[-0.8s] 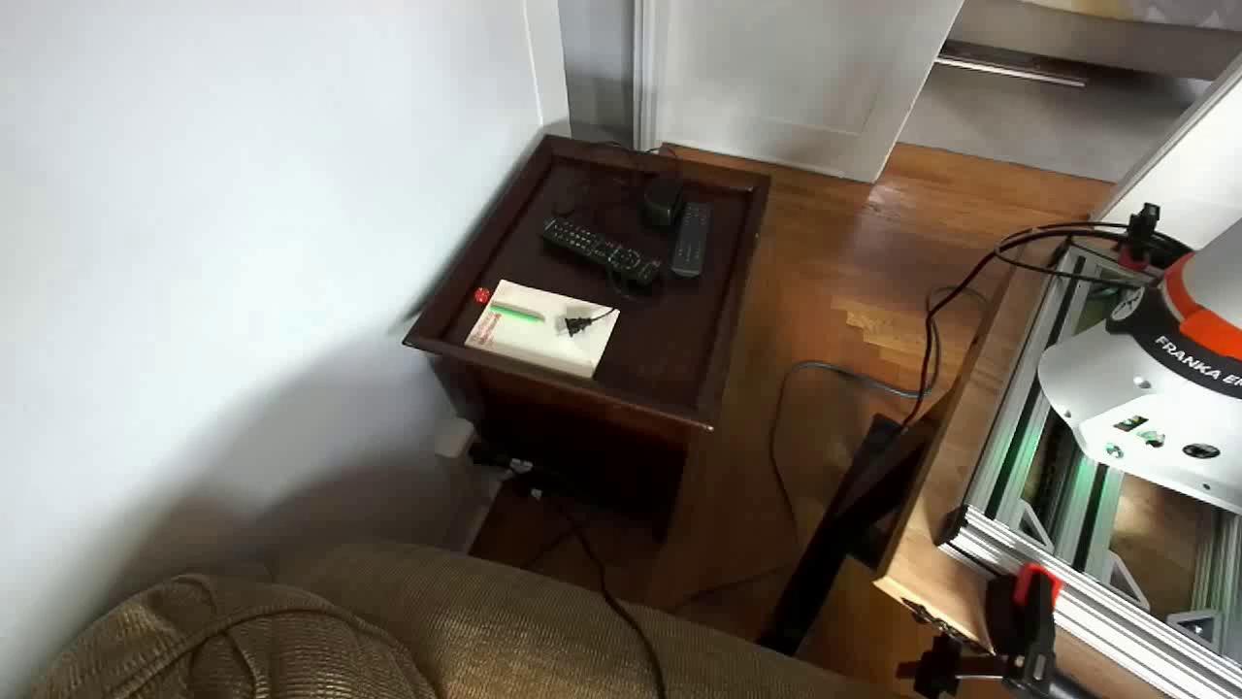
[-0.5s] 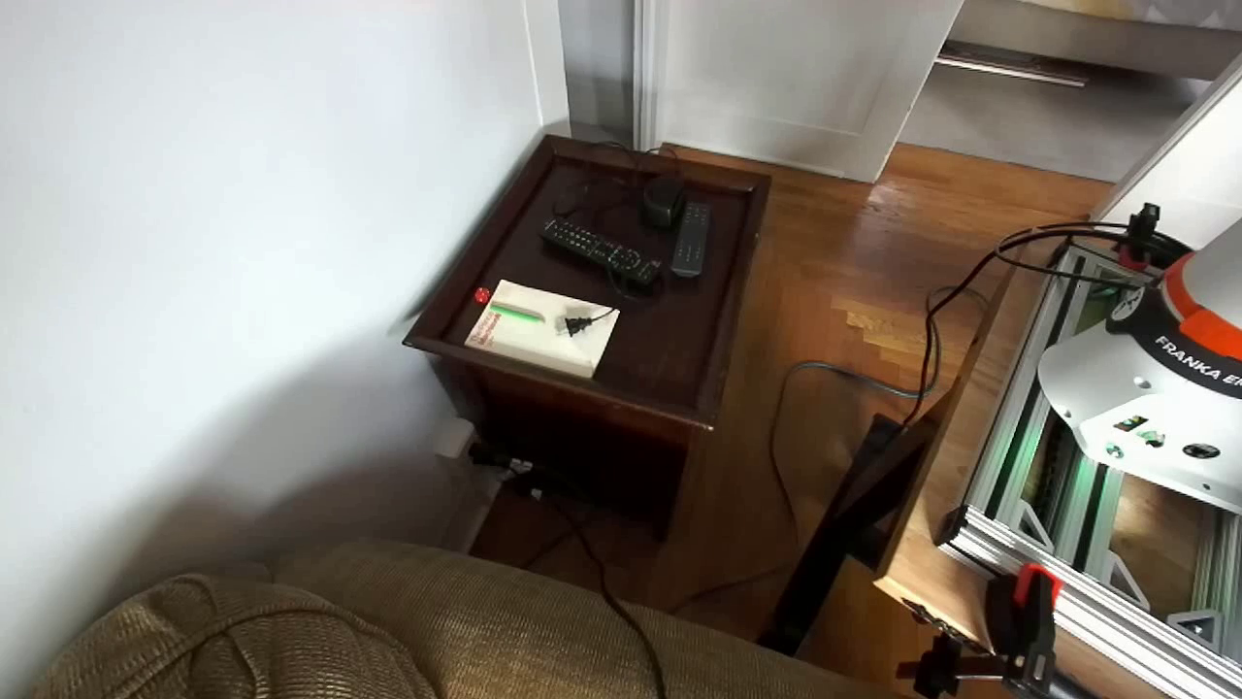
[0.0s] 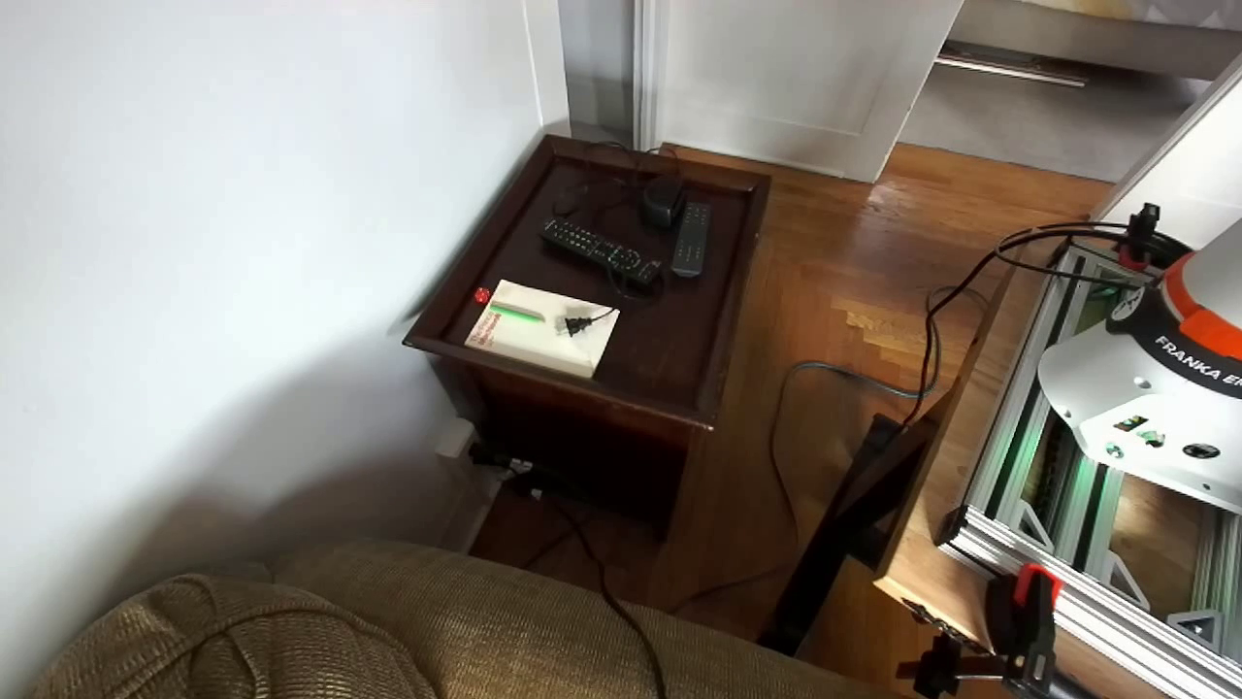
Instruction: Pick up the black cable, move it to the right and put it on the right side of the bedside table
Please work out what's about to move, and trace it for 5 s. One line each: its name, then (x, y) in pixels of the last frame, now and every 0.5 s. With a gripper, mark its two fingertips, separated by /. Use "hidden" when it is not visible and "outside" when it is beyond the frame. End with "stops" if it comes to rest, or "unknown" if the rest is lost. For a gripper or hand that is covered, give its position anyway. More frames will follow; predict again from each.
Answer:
gripper: outside outside (858, 32)/(793, 70) (806, 134)/(729, 160) (767, 186)/(695, 205) (761, 185)/(689, 203) (702, 231)/(636, 234) (654, 263)/(594, 261) (644, 278)/(586, 276) (630, 287)/(591, 285) (605, 283)/(600, 283)

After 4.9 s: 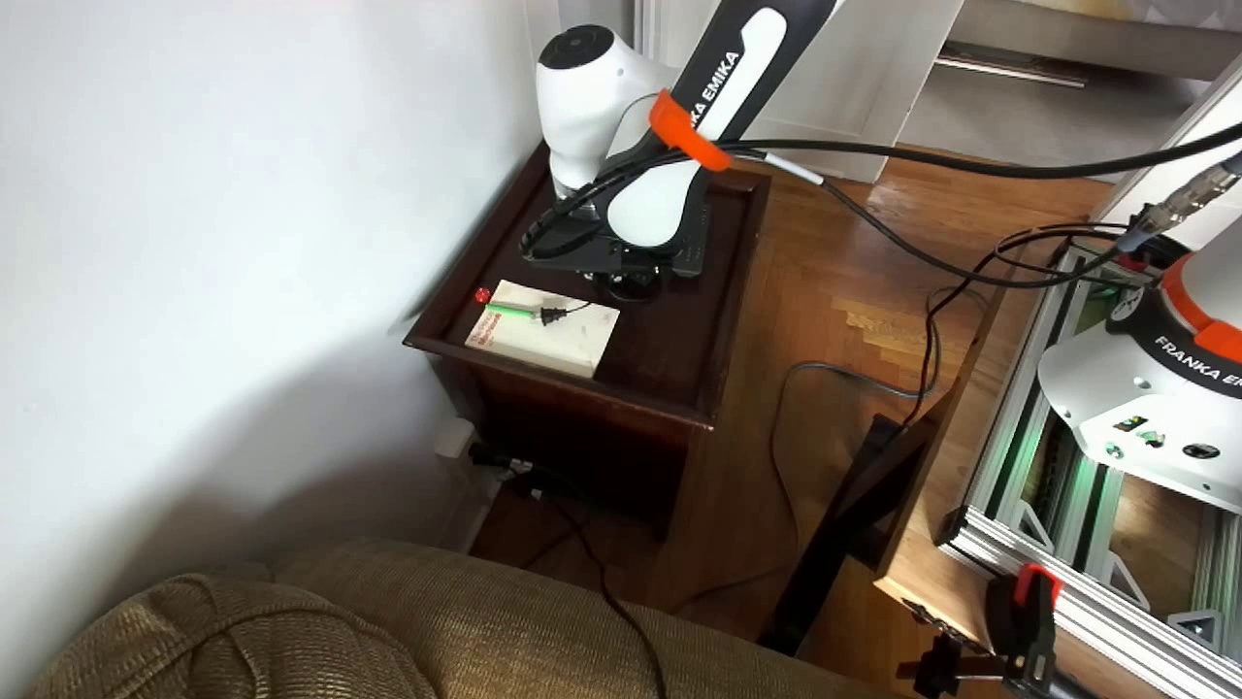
black cable with plug: (607, 289) (607, 256) (606, 222) (607, 194) (615, 181) (614, 181) (601, 188) (594, 195) stops
gripper: (612, 286)/(598, 285) (607, 272)/(602, 272) (618, 236)/(614, 236) (616, 185)/(613, 183) (629, 166)/(626, 164) (613, 178)/(611, 176) (594, 182)/(593, 180) (597, 201)/(595, 198) (597, 204)/(580, 182) (588, 179)/(551, 143) (578, 201)/(521, 173)

